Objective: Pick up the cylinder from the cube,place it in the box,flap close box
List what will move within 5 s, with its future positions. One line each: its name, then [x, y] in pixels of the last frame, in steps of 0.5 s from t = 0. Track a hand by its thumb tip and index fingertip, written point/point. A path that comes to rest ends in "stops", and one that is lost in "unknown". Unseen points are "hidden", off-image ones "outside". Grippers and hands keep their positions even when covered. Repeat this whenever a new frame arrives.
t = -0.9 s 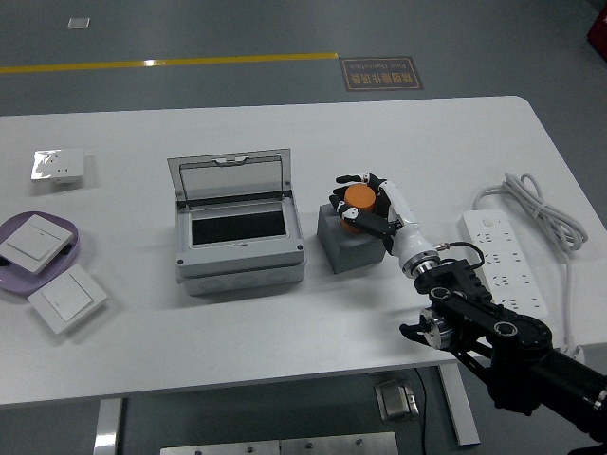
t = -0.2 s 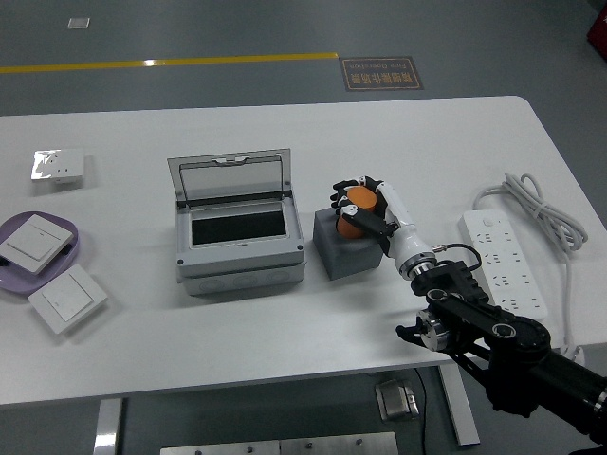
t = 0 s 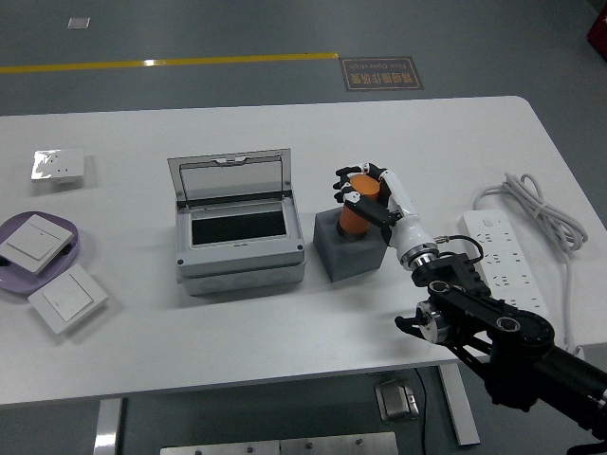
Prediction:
orange cylinder: [359, 205] [339, 165] [242, 177] [242, 210] [243, 226] [245, 221] [240, 232] [245, 233] stops
transparent hinged box lid: [231, 176] [231, 176] [231, 176] [231, 176] [231, 176] [231, 176] [231, 177] [231, 179] [231, 180] [232, 185] [234, 200]
white and black robot hand: [337, 195] [311, 156] [201, 181] [210, 221] [217, 241] [216, 237] [201, 227] [210, 159] [240, 141] [231, 164] [219, 198]
human hand on the left: outside outside outside outside [169, 120]/[160, 149] [197, 157]/[172, 207] [197, 158]/[175, 209] [199, 160]/[175, 209] [198, 161]/[175, 209] [198, 164]/[175, 209] [193, 162]/[176, 205]
human hand on the right: outside outside outside outside [283, 100]/[300, 125] [268, 150]/[297, 194] [266, 151]/[297, 193] [266, 152]/[297, 196] [267, 152]/[296, 198] [270, 153]/[296, 195] [273, 155]/[300, 192]

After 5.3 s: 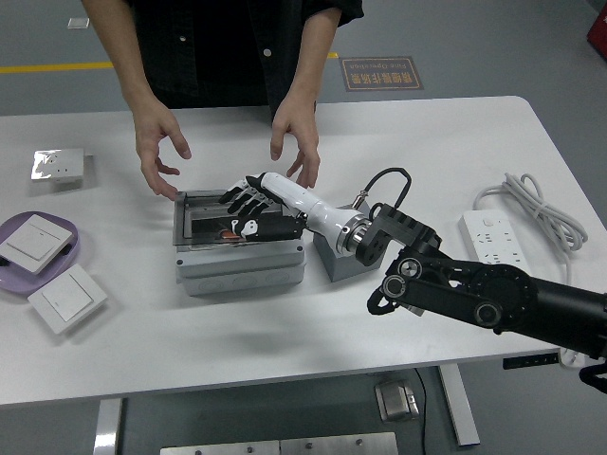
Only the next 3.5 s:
white and black robot hand: [219, 223] [294, 164] [394, 139] [446, 153] [447, 152] [443, 154] [436, 159] [430, 166]
human hand on the left: [188, 156]/[176, 198] [30, 61]/[37, 90] outside outside outside outside outside outside
human hand on the right: [275, 158]/[303, 191] [207, 95]/[215, 105] outside outside outside outside outside outside

